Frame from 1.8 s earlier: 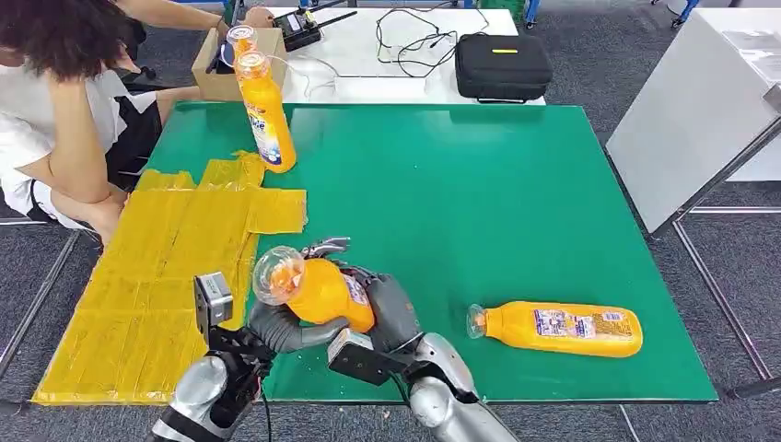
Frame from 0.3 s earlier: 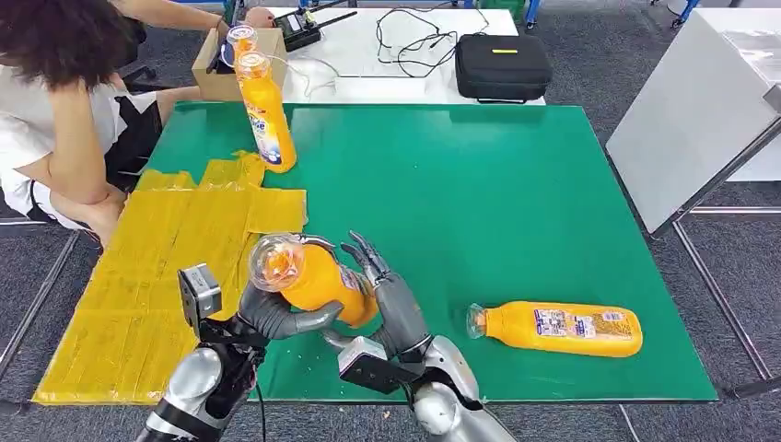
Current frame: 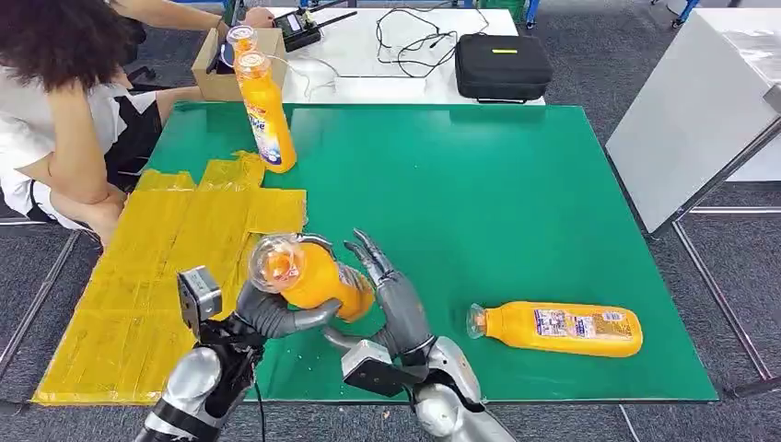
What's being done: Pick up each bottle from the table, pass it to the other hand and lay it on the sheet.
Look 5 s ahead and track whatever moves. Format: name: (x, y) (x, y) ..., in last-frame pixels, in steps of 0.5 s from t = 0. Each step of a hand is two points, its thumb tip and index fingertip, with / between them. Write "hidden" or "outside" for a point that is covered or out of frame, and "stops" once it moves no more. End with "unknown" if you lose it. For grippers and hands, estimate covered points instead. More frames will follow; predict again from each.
orange detergent bottle: (316, 280) (254, 212) (221, 216) (231, 241) (229, 253) (227, 256) (229, 258) (229, 254) (228, 247) (214, 193) (163, 76)
left robot hand: (338, 304)/(331, 244) (276, 241)/(266, 184) (254, 234)/(253, 184) (264, 251)/(267, 213) (268, 256)/(269, 217) (268, 254)/(265, 214) (268, 255)/(266, 215) (267, 248)/(260, 200) (276, 260)/(257, 191) (312, 316)/(285, 236) (316, 342)/(290, 263)
right robot hand: (326, 331)/(355, 230) (389, 299)/(489, 182) (421, 294)/(558, 173) (417, 290)/(551, 168) (408, 285)/(532, 162) (401, 285)/(513, 162) (397, 287)/(501, 163) (394, 290)/(490, 169) (394, 297)/(470, 186) (417, 316)/(430, 234) (482, 336)/(487, 264)
person's right hand: (59, 55)/(84, 37) (59, 60)/(84, 42) (59, 60)/(84, 42) (59, 60)/(84, 42) (59, 57)/(87, 41) (76, 58)/(115, 73) (102, 76)/(136, 91) (141, 126)/(160, 148) (209, 214)/(202, 258) (199, 177)/(219, 211) (148, 72)/(189, 67)

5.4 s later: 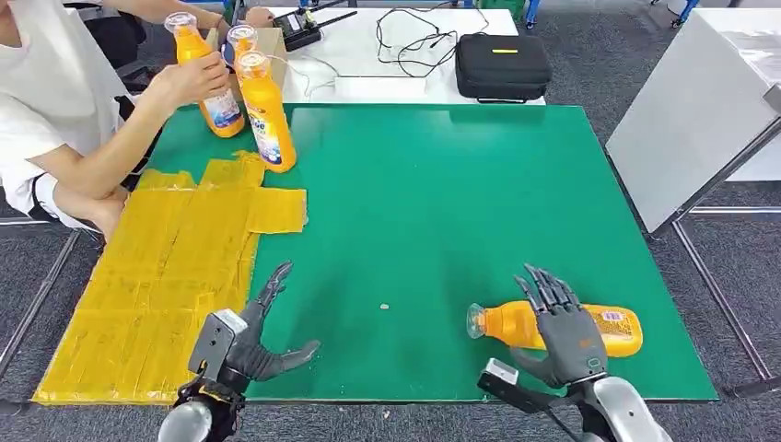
orange detergent bottle: (558, 327) (558, 327) (558, 327) (558, 325) (559, 315) (566, 313) (539, 287) (512, 261) (462, 257) (395, 269) (376, 265)
left robot hand: (317, 344)/(292, 265) (321, 344)/(292, 263) (324, 344)/(296, 262) (325, 340)/(295, 260) (326, 338)/(296, 259) (327, 337)/(299, 258) (329, 332)/(300, 250) (330, 327)/(302, 242) (335, 319)/(308, 232) (342, 311)/(317, 221) (358, 324)/(339, 227)
right robot hand: (510, 352)/(516, 278) (552, 363)/(565, 291) (572, 361)/(581, 294) (566, 354)/(572, 291) (567, 346)/(572, 293) (571, 342)/(582, 294) (532, 321)/(559, 283) (493, 299)/(536, 271) (441, 300)/(489, 272) (382, 314)/(425, 281) (366, 313)/(405, 272)
person's right hand: (193, 61)/(221, 55) (183, 53)/(209, 43) (172, 42)/(196, 29) (169, 41)/(191, 29) (164, 40)/(183, 34) (143, 35)/(149, 50) (128, 27)/(132, 42) (112, 18)/(114, 35) (104, 17)/(105, 34) stops

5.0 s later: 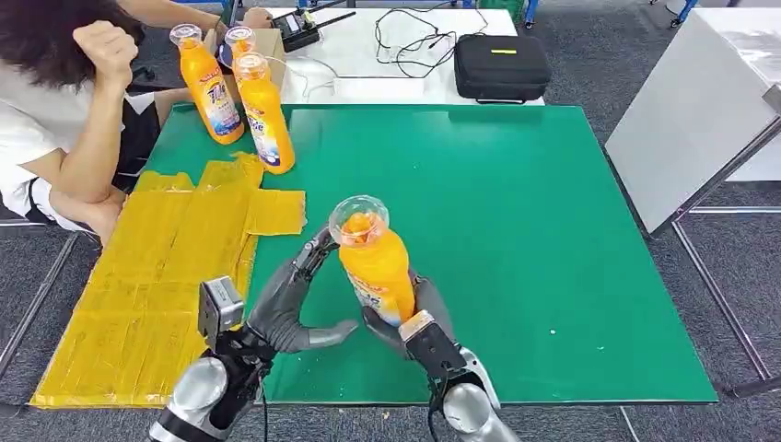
orange detergent bottle: (376, 265) (333, 294) (323, 300) (324, 301) (324, 303) (323, 303) (270, 259) (218, 218) (220, 235) (223, 252) (225, 263)
left robot hand: (358, 324)/(339, 227) (355, 327)/(344, 215) (350, 336)/(345, 220) (350, 337)/(348, 258) (352, 337)/(348, 271) (353, 337)/(348, 272) (300, 289)/(289, 228) (248, 242)/(233, 186) (253, 248)/(248, 201) (260, 256)/(263, 217) (273, 269)/(279, 231)
right robot hand: (366, 313)/(405, 272) (348, 341)/(365, 283) (345, 346)/(355, 284) (345, 347)/(357, 287) (343, 349)/(356, 288) (343, 349)/(355, 288) (387, 330)/(428, 254) (432, 310)/(502, 217) (431, 303)/(504, 206) (428, 296)/(504, 195) (421, 294)/(492, 191)
person's right hand: (105, 23)/(106, 38) (115, 27)/(115, 43) (109, 26)/(111, 42) (135, 36)/(137, 51) (135, 34)/(138, 49) (133, 30)/(136, 46) (126, 24)/(129, 39) (121, 20)/(123, 34) (128, 22)/(131, 37) (135, 25)/(137, 39) (139, 26)/(140, 40)

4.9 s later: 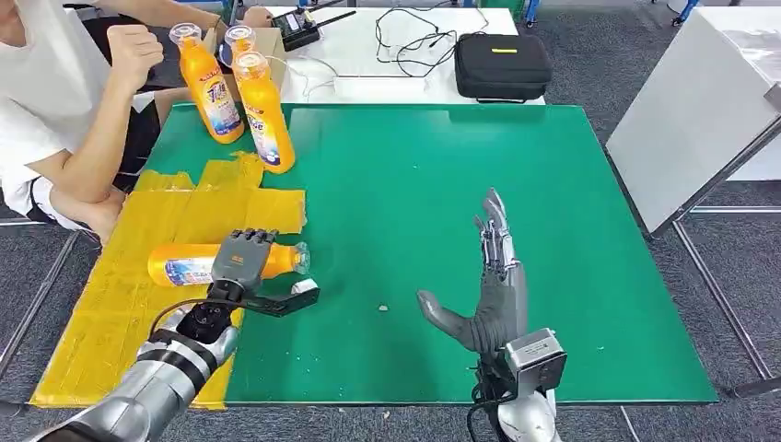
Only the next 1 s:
orange detergent bottle: (225, 263) (228, 263) (226, 284)
left robot hand: (270, 270)/(276, 232) (284, 266)/(294, 226) (299, 271)/(310, 217)

